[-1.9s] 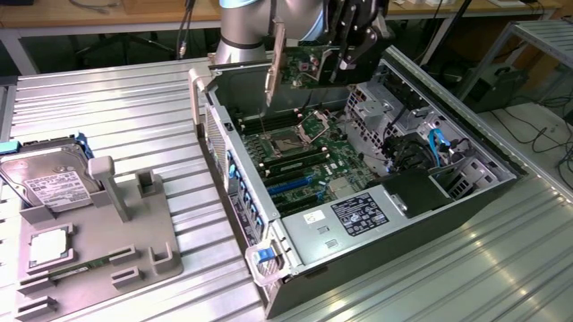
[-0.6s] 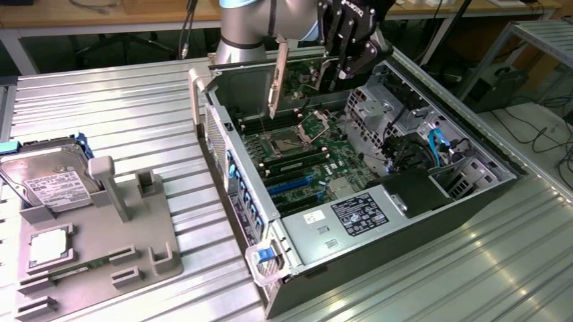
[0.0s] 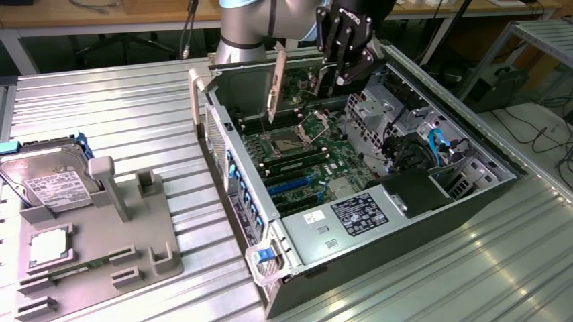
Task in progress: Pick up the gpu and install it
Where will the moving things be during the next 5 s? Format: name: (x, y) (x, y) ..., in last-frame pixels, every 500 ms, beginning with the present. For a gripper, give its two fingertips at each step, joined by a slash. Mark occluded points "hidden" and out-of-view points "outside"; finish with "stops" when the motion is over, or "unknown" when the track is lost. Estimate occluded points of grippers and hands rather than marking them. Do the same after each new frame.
green graphics card with metal bracket: (321, 81) (320, 85) (319, 88) (319, 91) (319, 93) (318, 95) (317, 97) (317, 99) stops
gripper: (327, 86)/(334, 94) (327, 89)/(333, 97) (326, 92)/(332, 99) (325, 94)/(331, 102) (325, 96)/(331, 103) (324, 97)/(330, 105) (324, 99)/(330, 106) (323, 101)/(329, 108) (323, 103)/(329, 110) stops

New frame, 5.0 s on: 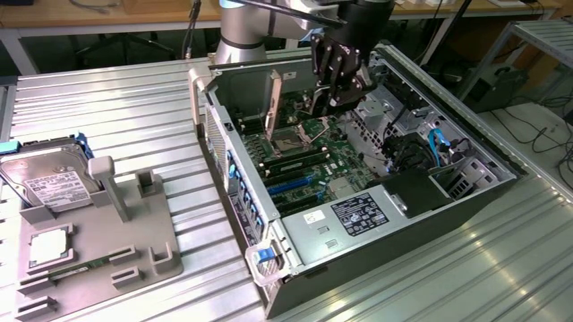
green graphics card with metal bracket: (316, 103) (315, 105) (315, 106) (314, 108) (314, 110) (314, 112) (314, 114) (313, 115) (313, 117) stops
gripper: (322, 105)/(328, 113) (321, 107)/(327, 114) (321, 109)/(327, 116) (320, 110)/(326, 118) (320, 112)/(326, 120) (320, 114)/(325, 121) (320, 115)/(325, 122) (320, 116)/(325, 124) (319, 118)/(325, 126) stops

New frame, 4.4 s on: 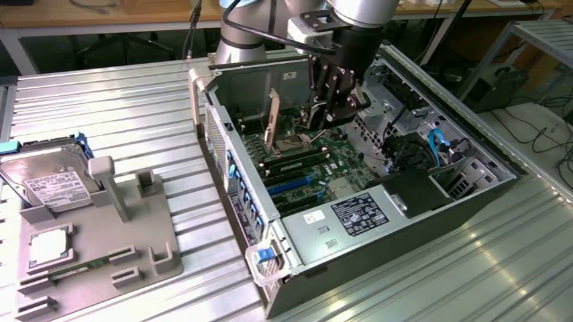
green graphics card with metal bracket: (312, 118) (312, 120) (311, 122) (311, 123) (310, 125) (310, 127) (309, 129) (309, 131) (307, 136) (305, 140) (303, 144)
gripper: (319, 119)/(325, 127) (319, 121)/(324, 129) (318, 123)/(324, 130) (318, 124)/(323, 131) (318, 125)/(323, 133) (317, 127)/(323, 134) (317, 129)/(322, 137) (318, 133)/(323, 141) (316, 138)/(321, 145) (315, 142)/(320, 149) (313, 145)/(318, 153)

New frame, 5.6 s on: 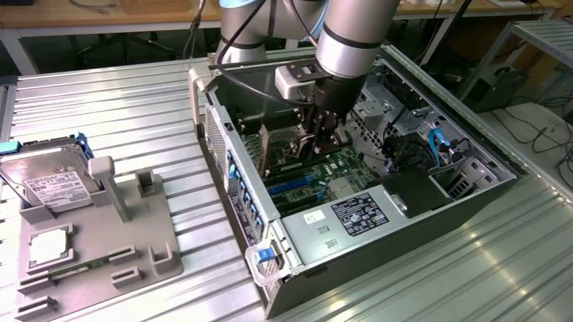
green graphics card with metal bracket: (298, 148) (296, 152) (294, 157) (291, 161) (289, 164) (287, 166) (286, 168) (285, 169) (284, 171) stops
gripper: (309, 149)/(314, 157) (306, 154)/(311, 162) (305, 158)/(310, 165) (303, 162)/(307, 169) (301, 166)/(305, 174) (300, 168)/(304, 176) (298, 169)/(302, 177) (297, 170)/(301, 178) (295, 172)/(300, 180) stops

